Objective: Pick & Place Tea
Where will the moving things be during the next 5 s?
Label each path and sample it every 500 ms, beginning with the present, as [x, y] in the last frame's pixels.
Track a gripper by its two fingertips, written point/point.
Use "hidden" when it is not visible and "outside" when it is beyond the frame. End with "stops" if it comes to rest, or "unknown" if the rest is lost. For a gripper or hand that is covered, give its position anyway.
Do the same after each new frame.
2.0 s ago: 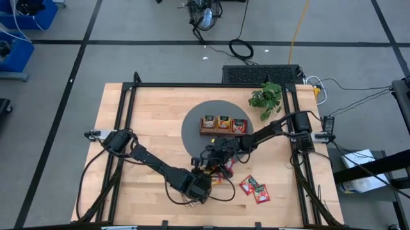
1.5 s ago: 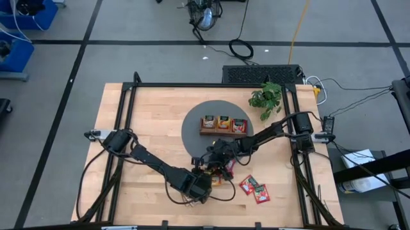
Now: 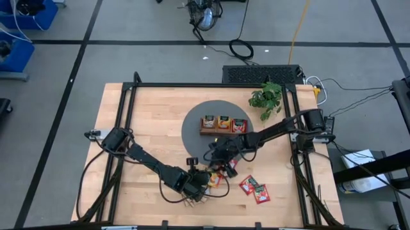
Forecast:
robot's left gripper: [200, 174]/[201, 176] [201, 174]/[201, 176] [201, 175]/[201, 176] [201, 175]/[201, 176] [201, 174]/[201, 175] [203, 167]/[203, 169] [206, 161]/[209, 170] [210, 160]/[213, 169] [211, 164]/[211, 164] stops
robot's right gripper: [211, 172]/[208, 167] [210, 171]/[206, 166] [210, 176]/[206, 170] [208, 175]/[207, 173] [208, 172]/[208, 172] [213, 163]/[213, 163] [216, 162]/[216, 162] [214, 162]/[214, 162] [215, 166]/[215, 166] [218, 169]/[216, 163] [217, 163]/[216, 155]

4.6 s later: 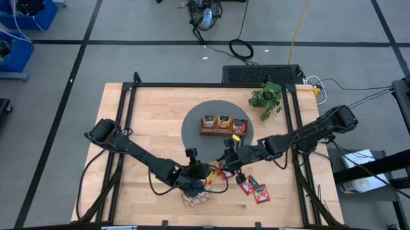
yellow tea packet: [211, 175] [211, 174] [211, 173] [212, 171] [212, 166] [213, 162] [214, 154] [220, 128] [223, 120] stops
robot's left gripper: [209, 164]/[209, 164] [210, 163]/[210, 163] [210, 162]/[210, 163] [210, 162]/[210, 162] [207, 162]/[207, 163] [202, 163]/[202, 164] [201, 166]/[202, 166] [196, 172]/[197, 173] stops
robot's right gripper: [219, 169]/[217, 162] [217, 162]/[216, 154] [216, 163]/[215, 157] [213, 166]/[212, 162] [212, 163]/[212, 163] [215, 157]/[215, 157] [212, 151]/[212, 151] [223, 125]/[223, 125] [228, 114]/[228, 114] [225, 117]/[225, 117] [224, 119]/[224, 119]

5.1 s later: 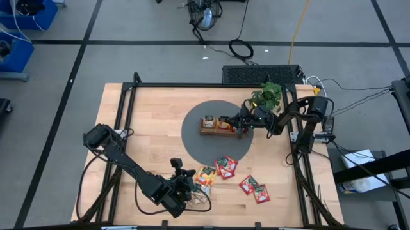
robot's left gripper: [196, 169]/[196, 170] [196, 170]/[196, 171] [196, 170]/[196, 171] [195, 169]/[195, 170] [192, 171]/[192, 172] [195, 185]/[195, 186] [192, 194]/[192, 195] [192, 190]/[190, 196] [197, 187]/[194, 194] [197, 184]/[194, 191] [194, 189]/[194, 189]
robot's right gripper: [224, 120]/[224, 120] [223, 123]/[224, 121] [223, 120]/[224, 116] [227, 139]/[227, 134] [234, 173]/[232, 168] [221, 186]/[219, 181] [212, 196]/[210, 190] [207, 192]/[205, 187] stops

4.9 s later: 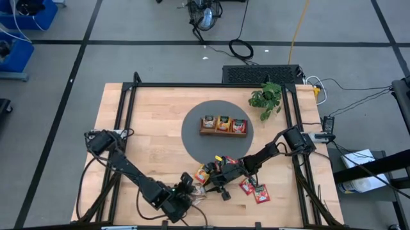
beige tea packet: [199, 192] [195, 197] [192, 199] [198, 197] [204, 194] [206, 190] [206, 188] [206, 187] [220, 167] [223, 159] [218, 158]
robot's left gripper: [194, 187]/[193, 189] [193, 188]/[193, 188] [189, 197]/[189, 197] [194, 199]/[194, 199] [201, 192]/[201, 192] [203, 188]/[203, 188] [199, 181]/[199, 181] [185, 196]/[184, 198] [198, 181]/[198, 182] [193, 151]/[193, 152] [199, 150]/[199, 158]
robot's right gripper: [206, 191]/[204, 186] [206, 194]/[203, 189] [209, 190]/[206, 185] [212, 190]/[209, 187] [213, 191]/[210, 189] [214, 193]/[212, 191] [210, 190]/[210, 190] [212, 189]/[211, 188] [220, 168]/[220, 167] [228, 158]/[228, 157] [216, 158]/[216, 157]

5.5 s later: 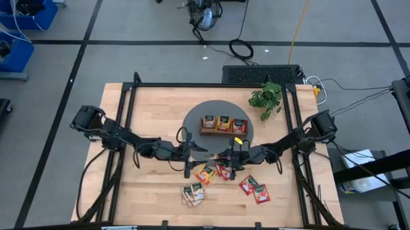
beige tea packet: [213, 157] [214, 157] [215, 142] [211, 126] [209, 121] stops
robot's left gripper: [209, 152]/[209, 162] [212, 156]/[212, 156] [214, 145]/[214, 145] [208, 130]/[208, 130] [209, 122]/[209, 122] [208, 123]/[208, 123] [209, 119]/[208, 124] [212, 109]/[212, 115] [201, 152]/[200, 156] [194, 159]/[194, 160] [194, 157]/[194, 158]
robot's right gripper: [212, 157]/[212, 157] [212, 158]/[212, 157] [214, 158]/[214, 154] [226, 164]/[226, 159] [231, 166]/[231, 161] [230, 165]/[231, 160] [230, 165]/[231, 160] [230, 165]/[231, 160] [230, 165]/[231, 160] [229, 160]/[229, 156] [229, 159]/[229, 155]

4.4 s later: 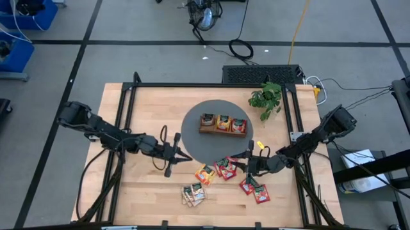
robot's right gripper: [229, 162]/[230, 157] [229, 159]/[229, 155] [226, 164]/[225, 161] [226, 162]/[224, 160] [223, 165]/[218, 159] [224, 162]/[220, 157] [227, 162]/[223, 157] [224, 159]/[224, 159] [226, 162]/[225, 161] [228, 162]/[223, 157] [228, 165]/[225, 162]

